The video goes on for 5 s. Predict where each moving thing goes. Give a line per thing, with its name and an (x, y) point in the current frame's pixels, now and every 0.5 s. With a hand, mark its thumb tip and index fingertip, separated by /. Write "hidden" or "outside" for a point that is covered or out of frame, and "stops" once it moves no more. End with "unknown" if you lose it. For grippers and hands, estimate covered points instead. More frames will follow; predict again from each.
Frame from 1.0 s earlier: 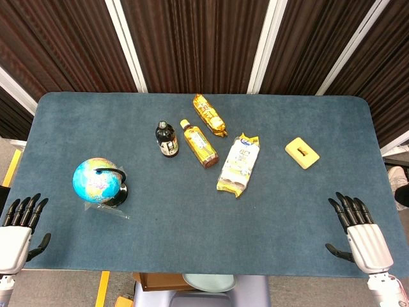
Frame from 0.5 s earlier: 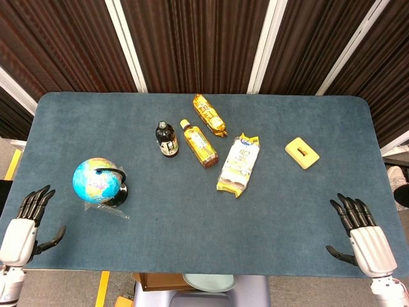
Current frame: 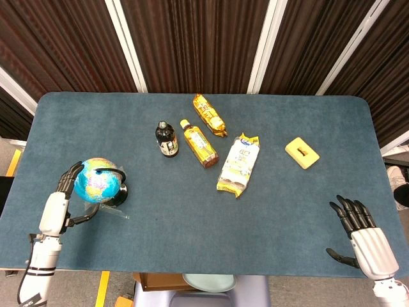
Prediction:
left hand: (98, 203)/(84, 165) (104, 194)/(90, 157) (98, 190)/(83, 153) (92, 188)/(75, 152) (85, 187)/(67, 152) (79, 184)/(62, 150) (74, 175)/(64, 146) (73, 170)/(57, 138) (74, 169)/(54, 134) (90, 184)/(73, 146) (102, 194)/(89, 156)

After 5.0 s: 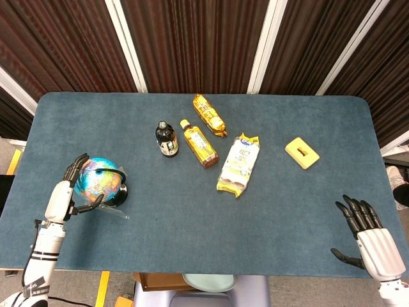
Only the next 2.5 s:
left hand: (102, 194)/(89, 156) (96, 191)/(81, 153) (86, 189)/(69, 153) (78, 183)/(61, 149) (73, 175)/(58, 145) (73, 170)/(55, 138)

